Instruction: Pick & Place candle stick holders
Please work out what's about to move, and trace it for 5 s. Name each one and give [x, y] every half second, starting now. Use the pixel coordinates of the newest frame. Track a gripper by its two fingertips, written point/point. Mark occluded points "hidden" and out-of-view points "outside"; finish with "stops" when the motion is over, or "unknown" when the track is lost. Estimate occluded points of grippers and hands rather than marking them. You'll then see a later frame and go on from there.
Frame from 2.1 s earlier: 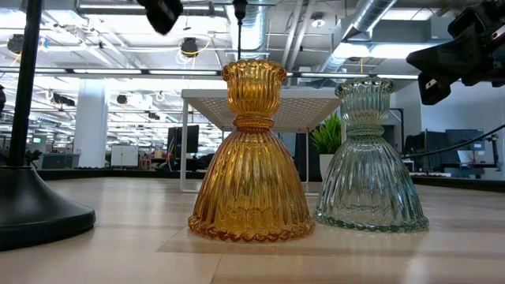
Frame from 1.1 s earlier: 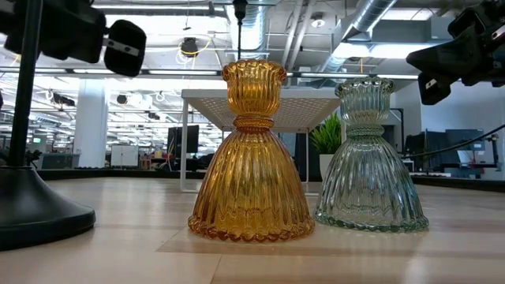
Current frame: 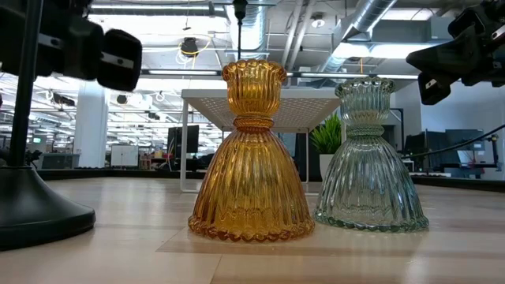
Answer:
black metal candlestick holder: [25, 142] [25, 142] [25, 142] [25, 142] [26, 123] [61, 63] [167, 41] [224, 54] [222, 52] [221, 51] [217, 55]
robot's left gripper: [92, 53]/[58, 45] [102, 87]/[32, 73] [131, 95]/[48, 69] [105, 90]/[39, 68] [95, 86]/[63, 76] outside [195, 6]/[195, 4] [245, 34]/[245, 32] [249, 26]/[248, 24] [243, 23]/[242, 21] [241, 30]/[240, 29]
robot's right gripper: [407, 59]/[407, 59] [407, 59]/[407, 59] [407, 59]/[407, 59] [407, 59]/[407, 59] [408, 59]/[408, 59] [408, 59]/[408, 59] [410, 30]/[410, 30] [397, 18]/[397, 18] outside outside outside

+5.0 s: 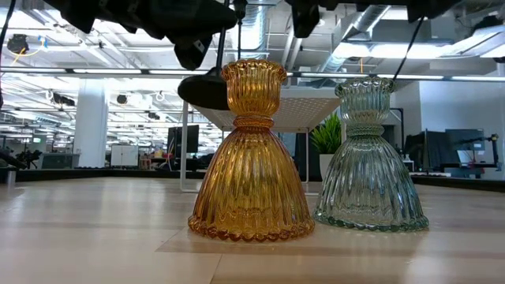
black metal candlestick holder: [216, 55] [226, 50] [238, 49] [267, 46] [269, 46] [270, 46] [277, 47] [283, 49] [302, 25] [299, 36] [298, 43]
robot's left gripper: [241, 30]/[240, 28] [246, 25]/[245, 24] [253, 22]/[252, 21] [277, 20]/[277, 19] [277, 24]/[277, 22] [277, 23]/[277, 22] [278, 26]/[277, 20] [265, 2]/outside outside outside outside
robot's right gripper: outside outside outside outside outside outside outside outside outside outside [299, 22]/[299, 22]

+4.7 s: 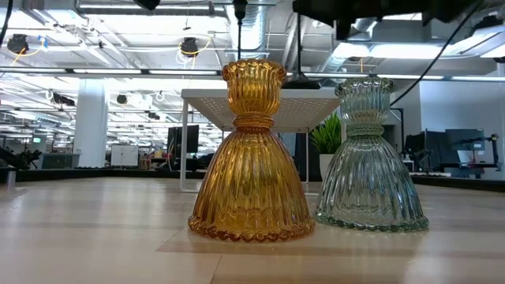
black metal candlestick holder: [299, 38] [297, 46] [294, 49] stops
robot's left gripper: outside outside outside outside outside outside [151, 20]/[151, 20] [113, 61]/[112, 61] [178, 78]/[172, 76] [233, 108]/[205, 104] [262, 111]/[228, 90]
robot's right gripper: [295, 4]/[295, 4] [295, 28]/[295, 28] [291, 39]/[291, 39] [291, 41]/[291, 41] [290, 49]/[292, 52] [317, 25]/[318, 35] outside outside outside outside outside

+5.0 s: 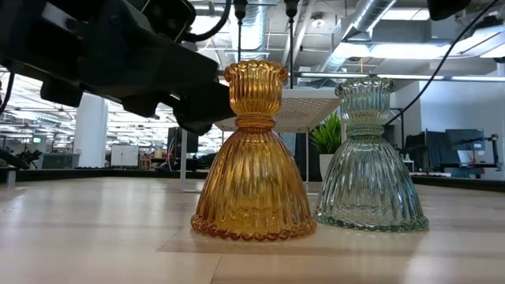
amber glass candle holder: [254, 155] [254, 155] [254, 155] [254, 155] [254, 155] [252, 151] [250, 148] [243, 79] [235, 16] [235, 25] [238, 48]
robot's left gripper: [262, 111]/[228, 90] [260, 108]/[220, 92] [288, 146]/[248, 140] [308, 128]/[270, 112] [306, 123]/[279, 111] [303, 120]/[285, 109] [303, 120]/[285, 109] [300, 62]/[282, 41] outside [257, 24]/[260, 14] [251, 57]/[255, 50]

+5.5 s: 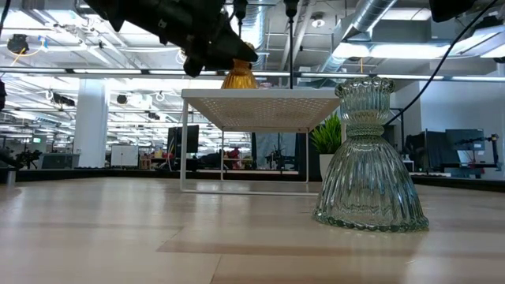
robot's left gripper: [253, 70]/[257, 65] [253, 71]/[258, 65] [253, 70]/[258, 64] [253, 69]/[259, 63] [254, 68]/[259, 62] [252, 70]/[262, 59] [252, 68]/[264, 54] [258, 35]/[269, 17] outside [225, 18]/[223, 15] [220, 17]/[220, 17]

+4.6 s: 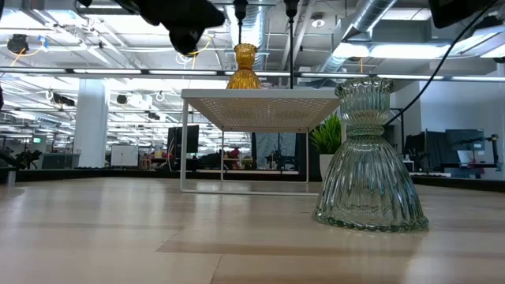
pale green glass candle holder: [368, 158] [368, 158] [368, 158] [368, 158] [368, 158] [368, 158] [363, 158] [354, 157] [345, 157] [338, 157] [338, 157]
robot's left gripper: [228, 29]/[227, 28] outside outside outside outside outside outside outside outside outside outside
robot's right gripper: outside outside outside [445, 42]/[445, 42] [421, 82]/[421, 82] [392, 120]/[392, 120] [377, 124]/[372, 126] [411, 111]/[358, 129] [387, 131]/[335, 144] [374, 105]/[315, 132] [349, 122]/[285, 150]

